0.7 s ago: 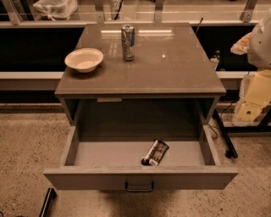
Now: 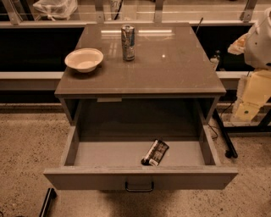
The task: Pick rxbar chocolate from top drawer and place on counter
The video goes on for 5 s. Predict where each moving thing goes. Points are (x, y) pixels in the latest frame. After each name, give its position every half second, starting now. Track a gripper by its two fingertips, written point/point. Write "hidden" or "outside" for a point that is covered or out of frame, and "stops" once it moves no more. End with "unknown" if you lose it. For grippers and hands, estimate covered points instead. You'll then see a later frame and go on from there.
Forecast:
robot gripper with yellow fingers: (228, 51)/(238, 122) (214, 57)/(230, 132) (210, 60)/(228, 136) (206, 64)/(228, 136) (191, 76)/(228, 136) (179, 85)/(219, 140) (167, 93)/(210, 143) (154, 105)/(202, 148) (141, 123)/(194, 153) (129, 136)/(184, 156) (123, 136)/(175, 154)

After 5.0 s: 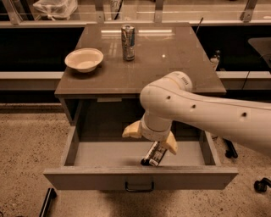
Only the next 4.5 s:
black rxbar chocolate bar: (155, 153) (155, 153) (155, 153) (155, 153) (155, 154) (154, 152) (163, 135) (175, 109) (167, 82) (154, 63)
robot gripper with yellow fingers: (123, 136)/(175, 154) (130, 138)/(178, 158) (136, 143)/(178, 160) (142, 147)/(177, 162) (146, 150)/(172, 160) (148, 147)/(165, 155) (156, 128)/(172, 139) (168, 101)/(184, 115) (161, 74)/(178, 87) (147, 56)/(165, 69)

